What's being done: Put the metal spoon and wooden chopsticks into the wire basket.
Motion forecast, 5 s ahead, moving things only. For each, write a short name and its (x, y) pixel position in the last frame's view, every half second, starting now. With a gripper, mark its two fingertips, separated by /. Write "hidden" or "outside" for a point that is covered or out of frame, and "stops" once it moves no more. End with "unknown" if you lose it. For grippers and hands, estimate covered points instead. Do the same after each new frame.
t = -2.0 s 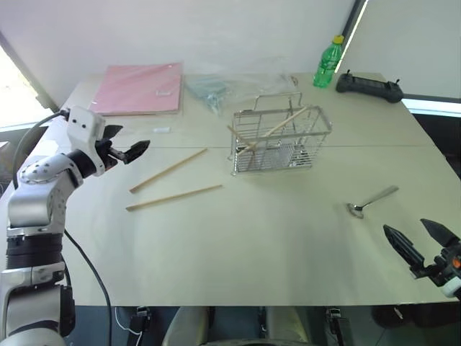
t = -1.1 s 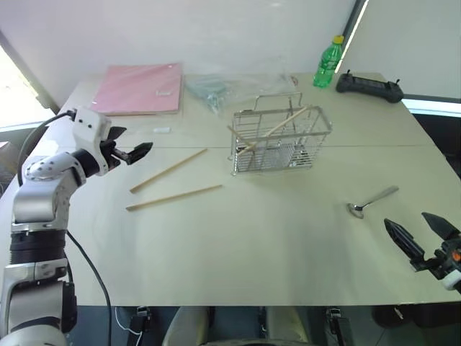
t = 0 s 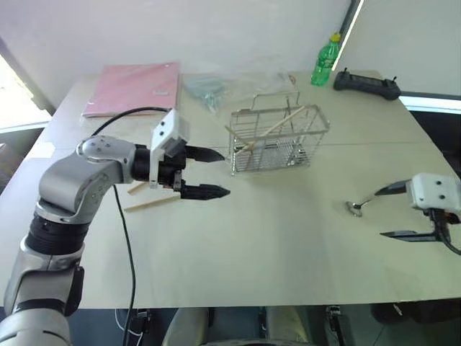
metal spoon: (370, 200) (367, 197) (365, 196) (363, 195) (353, 191) (355, 193) (349, 188) (316, 71) (321, 60) (303, 93) (290, 126)
wooden chopstick: (166, 171) (163, 172) (161, 172) (159, 172) (153, 174) (153, 174) (153, 174) (162, 171) stops
wooden chopstick: (172, 198) (169, 199) (168, 199) (166, 199) (161, 201) (161, 201) (161, 201) (169, 197) stops
left gripper: (225, 159)/(230, 192) (237, 164)/(240, 201) (236, 164)/(240, 202) (234, 168)/(237, 206) (234, 169)/(236, 208) (234, 167)/(236, 206) (231, 159)/(234, 195) (230, 136)/(234, 172) (229, 132)/(235, 168) (229, 124)/(236, 160) (229, 106)/(240, 140)
right gripper: (380, 234)/(374, 194) (359, 216)/(345, 184) (362, 213)/(347, 182) (363, 209)/(347, 180) (350, 195)/(348, 192) (348, 197)/(346, 195) (335, 191)/(334, 189) (307, 76)/(309, 71) (319, 57)/(322, 53) (300, 91)/(305, 85) (293, 114)/(311, 96)

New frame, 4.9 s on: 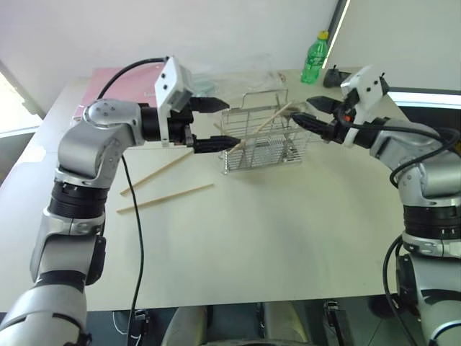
left gripper: (230, 106)/(241, 141) (223, 105)/(236, 138) (185, 130)/(195, 157) (176, 144)/(184, 167) (179, 144)/(188, 164) (180, 145)/(189, 163) (178, 149)/(185, 161) (177, 154)/(180, 158) (175, 151)/(177, 153) (170, 126)/(172, 128) (172, 132)/(183, 145)
right gripper: (290, 115)/(306, 99) (307, 110)/(329, 82) (299, 184)/(318, 155) (291, 215)/(310, 187) (287, 215)/(310, 189) (290, 212)/(314, 187) (293, 210)/(318, 186) (295, 208)/(320, 184) (295, 207)/(321, 183) stops

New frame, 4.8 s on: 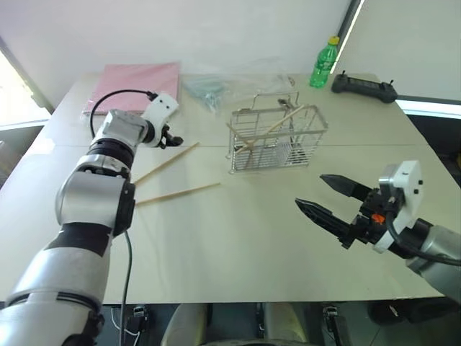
wooden chopstick: (162, 166) (162, 166) (162, 166) (161, 165) (154, 139) (182, 67) (231, 39) (266, 75) (267, 108) (268, 110) (273, 109)
left gripper: (171, 128)/(183, 141) (173, 136)/(182, 149) (174, 144)/(182, 156) (174, 152)/(178, 157) (165, 126)/(167, 129) (183, 48)/(186, 49) (230, 18)/(234, 19) (269, 46)/(276, 49) (230, 44)/(250, 60) (179, 100)/(185, 127) (204, 163)/(204, 184)
right gripper: (295, 200)/(319, 176) (295, 208)/(319, 184) (295, 216)/(319, 192) (292, 225)/(316, 199) (291, 225)/(313, 198) (291, 224)/(314, 198) (296, 216)/(321, 191) (304, 200)/(332, 177) (303, 200)/(331, 178) (296, 208)/(322, 185) (289, 209)/(314, 185)

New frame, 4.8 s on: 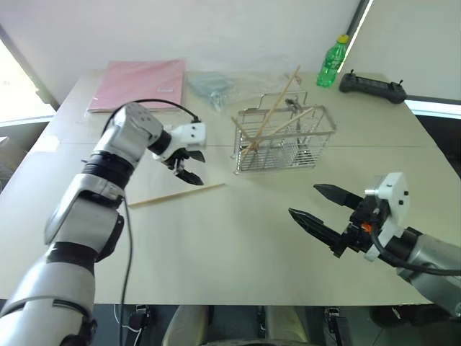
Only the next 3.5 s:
wooden chopstick: (176, 195) (176, 191) (176, 187) (165, 164) (195, 66) (237, 26) (260, 68) (267, 112)
left gripper: (205, 161)/(204, 185) (203, 166)/(203, 182) (200, 171)/(202, 180) (189, 149)/(191, 152) (196, 30)/(199, 31) (232, 0)/(236, 0) (265, 32)/(269, 35) (248, 57)/(272, 73)
right gripper: (288, 209)/(313, 185) (289, 209)/(315, 186) (291, 208)/(316, 186) (292, 208)/(318, 186) (291, 205)/(316, 184) (292, 206)/(318, 185) (293, 205)/(319, 185) (295, 203)/(322, 181)

